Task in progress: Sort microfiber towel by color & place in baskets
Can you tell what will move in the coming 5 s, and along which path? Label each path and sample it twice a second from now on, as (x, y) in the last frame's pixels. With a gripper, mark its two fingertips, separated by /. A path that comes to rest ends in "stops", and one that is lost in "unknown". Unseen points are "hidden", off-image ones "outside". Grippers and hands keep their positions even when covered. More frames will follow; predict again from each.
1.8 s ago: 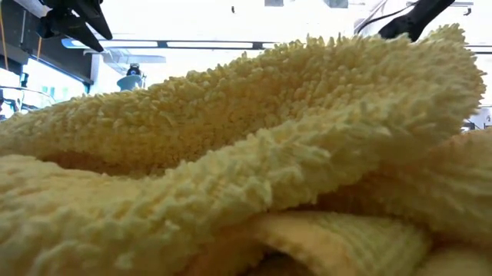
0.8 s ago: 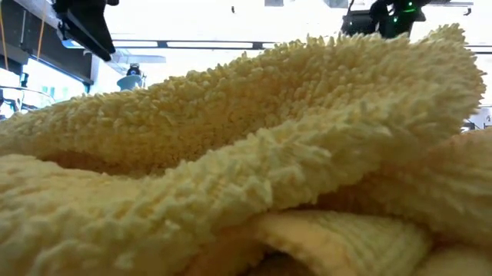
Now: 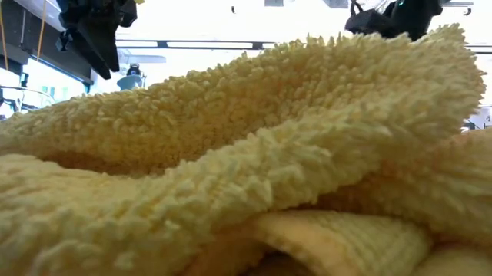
orange microfiber towel: hidden hidden hidden hidden hidden (204, 32) (252, 39) (283, 43) (287, 44) (331, 56) hidden
robot's left gripper: (110, 77)/(117, 71) (105, 55)/(119, 45) outside outside outside outside outside (277, 4)/(277, 4) (278, 1)/(278, 0) (262, 30)/(263, 22) (245, 64)/(247, 57)
robot's right gripper: (368, 106)/(384, 112) (425, 108)/(436, 115) (473, 91)/(477, 101) (481, 84)/(482, 96) (477, 78)/(477, 91) (378, 28)/(377, 45) outside/(304, 13) (267, 34)/(278, 45) (274, 50)/(276, 51) (326, 66)/(326, 66) (389, 83)/(389, 83)

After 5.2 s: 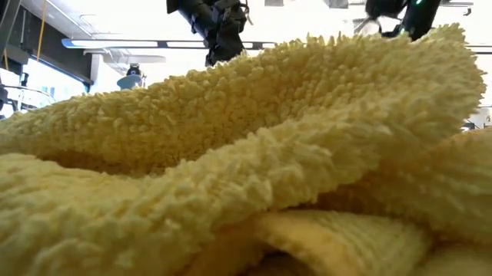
robot's left gripper: (243, 67)/(246, 59) (245, 66)/(248, 58) (245, 66)/(248, 58) (245, 66)/(248, 58) (245, 66)/(248, 58) (245, 65)/(249, 57) (245, 65)/(249, 57) (245, 65)/(249, 57) (247, 63)/(251, 54) (238, 58)/(242, 50) (223, 57)/(225, 50)
robot's right gripper: (393, 95)/(393, 95) (387, 143)/(387, 143) (374, 139)/(383, 139) (382, 116)/(396, 118) (394, 146)/(405, 146) (392, 164)/(403, 164) (390, 124)/(402, 125) (390, 128)/(401, 128) (400, 153)/(412, 150) (385, 140)/(396, 138) (390, 104)/(402, 106)

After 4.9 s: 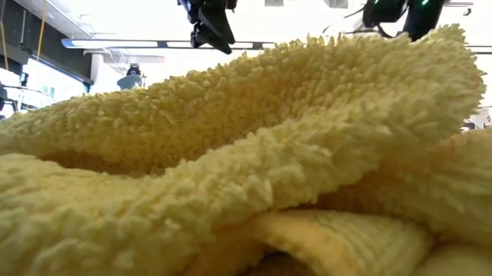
yellow microfiber towel: hidden hidden hidden hidden hidden hidden (452, 46) (387, 42) (278, 35) (232, 40) (185, 45)
robot's left gripper: (228, 51)/(231, 44) (203, 61)/(204, 52) (196, 43)/(197, 31) (189, 33)/(194, 18) (189, 9)/outside outside (234, 5)/outside outside (278, 22)/(282, 11) (267, 26)/(267, 26) (216, 22)/(216, 22)
robot's right gripper: (388, 108)/(400, 109) (368, 80)/(380, 87) (427, 81)/(441, 90) outside outside outside (470, 57)/(470, 57) outside outside (284, 28)/(288, 36) (334, 91)/(346, 99)

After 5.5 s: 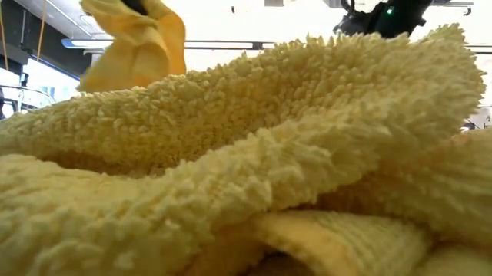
yellow microfiber towel: (138, 51) (45, 60) (31, 72) (29, 85) (27, 99) (21, 99) (13, 96) (17, 96) (11, 94) (8, 94) hidden
robot's left gripper: (144, 16)/(144, 16) (50, 33)/(50, 33) (45, 51)/(45, 51) (64, 133)/(65, 132) (49, 117)/(62, 109) (65, 70)/(76, 62) (51, 98)/(61, 98) (54, 141)/(64, 142) (72, 90)/(83, 89) (12, 94)/(27, 92) (0, 130)/(18, 128)
robot's right gripper: (343, 105)/(353, 108) (341, 110)/(351, 111) (331, 105)/(342, 108) (329, 104)/(339, 107) (329, 104)/(339, 107) (329, 104)/(339, 107) (328, 104)/(339, 107) (324, 101)/(335, 105) (323, 100)/(334, 104) (323, 100)/(333, 104) (310, 92)/(321, 97)

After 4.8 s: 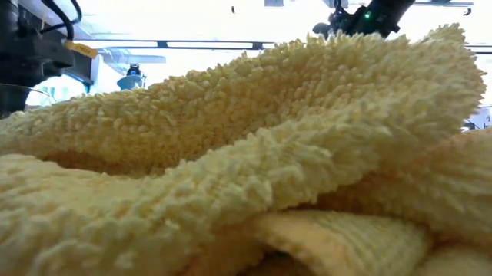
yellow microfiber towel: hidden hidden hidden hidden hidden (255, 78) (249, 59) (248, 59) (248, 61) (245, 57) (244, 52)
robot's left gripper: outside/(13, 133) (34, 91)/(48, 86) (61, 71)/(69, 63) (92, 70)/(99, 64) (129, 41)/(131, 36) (178, 23)/(177, 18) (241, 19)/(241, 13) (265, 40)/(267, 36) (263, 44)/(264, 42) (250, 40)/(250, 40) (240, 21)/(240, 21)
robot's right gripper: (320, 97)/(331, 101) (279, 82)/(287, 89) (255, 126)/(266, 128) (249, 171)/(264, 168) (271, 189)/(276, 188) (284, 116)/(284, 116) (276, 80)/(276, 80) (274, 78)/(274, 78) (269, 72)/(269, 72) (263, 65)/(264, 65) (264, 65)/(264, 66)

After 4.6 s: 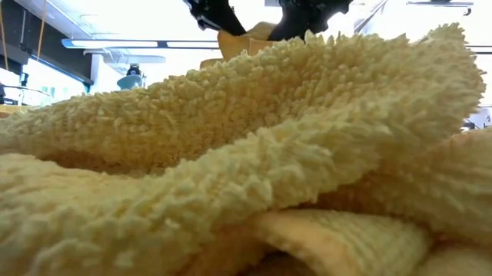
yellow microfiber towel: (244, 56) (244, 51) (245, 49) (245, 51) (245, 52) (244, 49) (182, 46) (120, 42) (73, 46) (68, 81) (66, 94)
robot's left gripper: (244, 35)/(244, 35) (240, 19)/(240, 19) (243, 15)/(244, 11) (249, 6)/outside (261, 42)/(263, 39) (262, 40)/(262, 40) (242, 32)/(242, 32) (158, 3)/(158, 3) (95, 33)/(95, 33) (82, 84)/(82, 84) (104, 107)/(105, 107)
robot's right gripper: (264, 66)/(264, 66) (264, 66)/(264, 66) (264, 66)/(264, 66) (264, 66)/(264, 66) (263, 65)/(263, 65) (261, 63)/(261, 63) (265, 67)/(271, 75) stops

